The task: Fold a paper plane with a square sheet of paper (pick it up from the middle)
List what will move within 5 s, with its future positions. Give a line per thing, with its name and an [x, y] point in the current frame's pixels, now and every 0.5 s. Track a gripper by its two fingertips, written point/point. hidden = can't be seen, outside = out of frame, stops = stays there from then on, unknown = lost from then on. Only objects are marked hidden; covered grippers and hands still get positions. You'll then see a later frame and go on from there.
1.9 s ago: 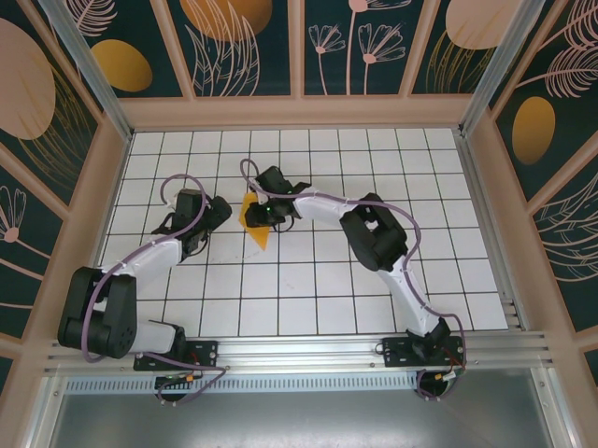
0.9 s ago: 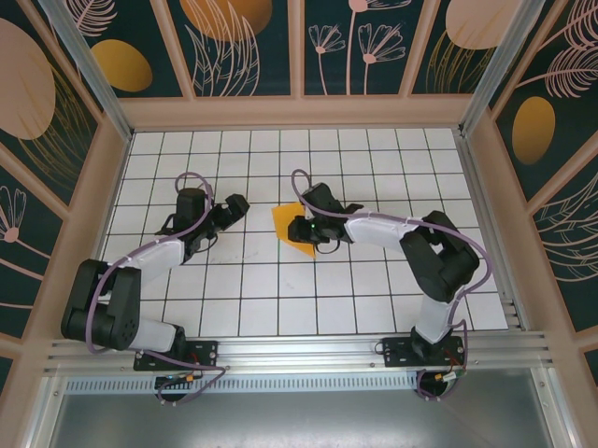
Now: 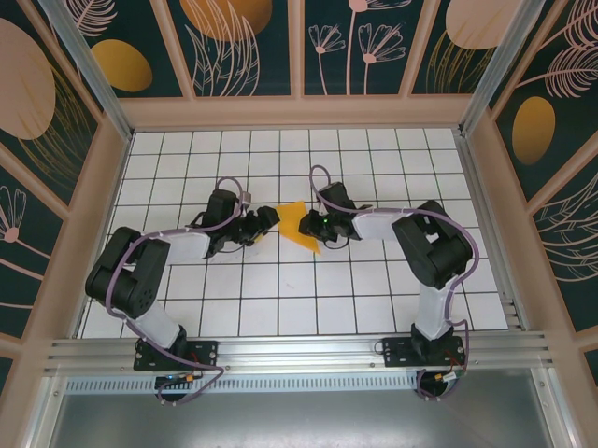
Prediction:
robot's left gripper: [267, 231]/[279, 219] [278, 233]/[288, 223] [281, 231]/[289, 222] [287, 228]/[289, 225] [289, 227]/[290, 226] [290, 224]/[291, 224] [290, 224]/[291, 224] [290, 224]/[291, 224] [268, 206]/[277, 193] [268, 213]/[277, 201] [274, 221]/[281, 213]
robot's right gripper: [302, 229]/[307, 231] [305, 228]/[310, 231] [306, 228]/[311, 231] [306, 228]/[311, 231] [304, 221]/[317, 220] [303, 241]/[314, 232] [300, 239]/[311, 229] [300, 230]/[302, 228] [300, 227]/[300, 226] [297, 226]/[297, 226] [296, 232]/[296, 232]

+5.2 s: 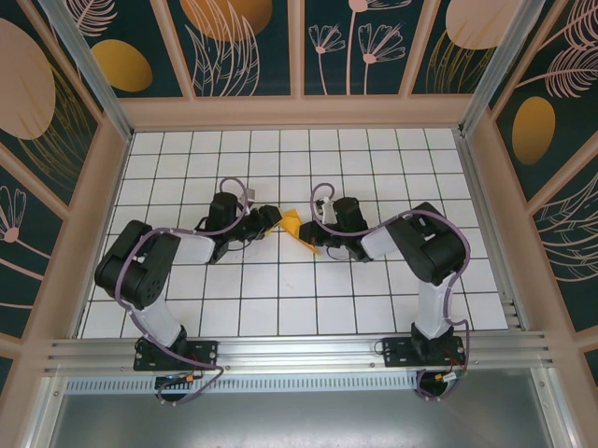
robot's left gripper: [277, 222]/[284, 216] [284, 227]/[288, 222] [291, 226]/[294, 222] [291, 228]/[294, 226] [292, 231]/[294, 229] [292, 231]/[293, 230] [292, 230]/[292, 230] [292, 231]/[293, 230] [292, 231]/[293, 230] [294, 225]/[297, 223] [298, 233]/[299, 232]
robot's right gripper: [297, 232]/[297, 232] [299, 233]/[299, 233] [299, 233]/[299, 233] [299, 233]/[299, 233] [299, 233]/[299, 233] [299, 233]/[299, 233] [297, 232]/[299, 233] [300, 237]/[303, 239] [304, 242]/[304, 242] stops

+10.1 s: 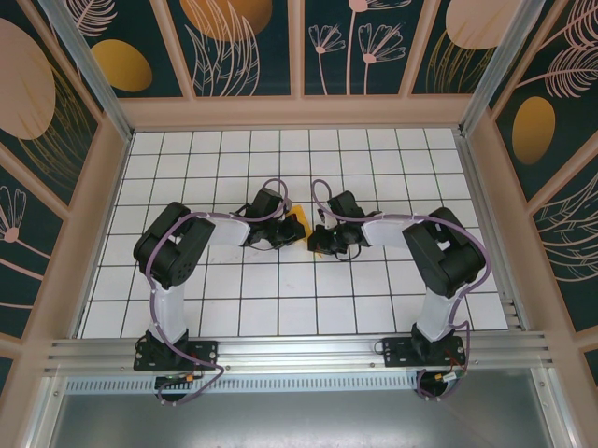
robot's left gripper: [304, 236]/[304, 236] [304, 236]/[304, 235] [304, 235]/[305, 235] [304, 235]/[305, 235] [304, 234]/[305, 234] [300, 219]/[304, 218] [299, 224]/[300, 223] stops
robot's right gripper: [310, 248]/[311, 248] [313, 249]/[314, 250] [317, 253]/[317, 253] [319, 253]/[319, 253] [317, 245]/[318, 245] [319, 245]/[319, 245] [318, 245]/[319, 245] [308, 230]/[308, 230] [304, 238]/[304, 238] [310, 245]/[310, 245] [323, 253]/[323, 253]

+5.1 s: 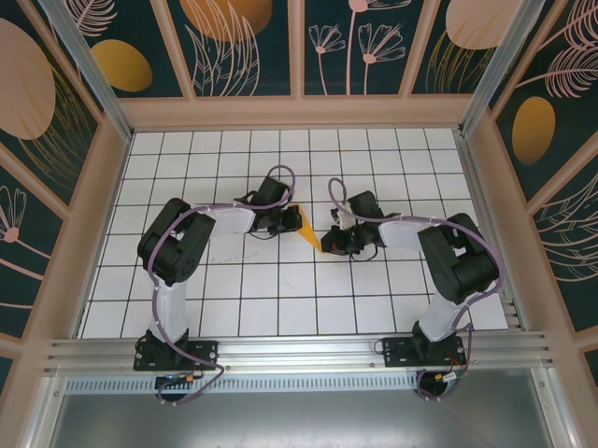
robot's left gripper: [298, 224]/[299, 224] [298, 224]/[300, 224] [292, 212]/[296, 212] [285, 216]/[288, 216] [283, 216]/[286, 216] [273, 206]/[277, 205] [298, 225]/[299, 225] [296, 222]/[297, 222] [279, 213]/[279, 213] [260, 204]/[262, 203] [262, 202]/[271, 198]
robot's right gripper: [321, 249]/[321, 249] [312, 238]/[312, 238] [312, 238]/[312, 238] [312, 238]/[312, 238] [312, 238]/[312, 238] [312, 238]/[312, 238] [312, 238]/[312, 238] [313, 239]/[313, 239] [313, 240]/[313, 240] [312, 238]/[313, 238] [313, 215]/[325, 218]

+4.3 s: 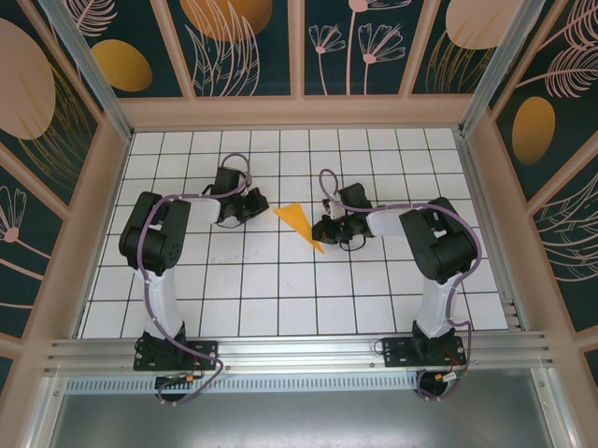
orange paper sheet: [298, 222] [299, 222] [299, 221] [298, 222] [295, 228] [295, 232] [294, 234] [292, 235] [288, 234] stops
robot's left gripper: [266, 207]/[266, 206] [255, 198]/[259, 196] [274, 213]/[290, 208] [284, 208]/[306, 209] [276, 215]/[296, 217] [279, 224]/[301, 225] [282, 227]/[304, 228] [277, 230]/[299, 231] [273, 229]/[293, 230] [274, 229]/[291, 231] [278, 228]/[280, 228]
robot's right gripper: [313, 240]/[313, 240] [310, 231]/[314, 233] [336, 205]/[354, 210] [361, 213]/[382, 224] stops

